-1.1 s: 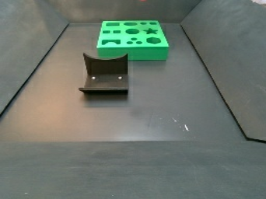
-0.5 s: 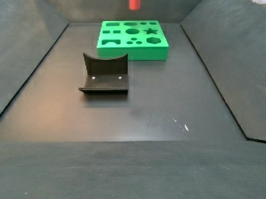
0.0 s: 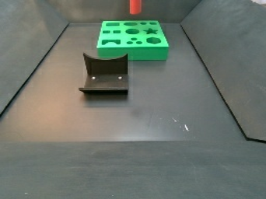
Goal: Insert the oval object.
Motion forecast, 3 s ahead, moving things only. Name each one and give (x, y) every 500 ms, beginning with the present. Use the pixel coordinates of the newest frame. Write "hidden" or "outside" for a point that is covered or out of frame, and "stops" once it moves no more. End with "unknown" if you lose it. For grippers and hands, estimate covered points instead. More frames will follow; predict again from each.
red oval peg: (136, 4) (137, 7) (137, 9) (133, 9) (130, 10) (132, 11) (133, 11)

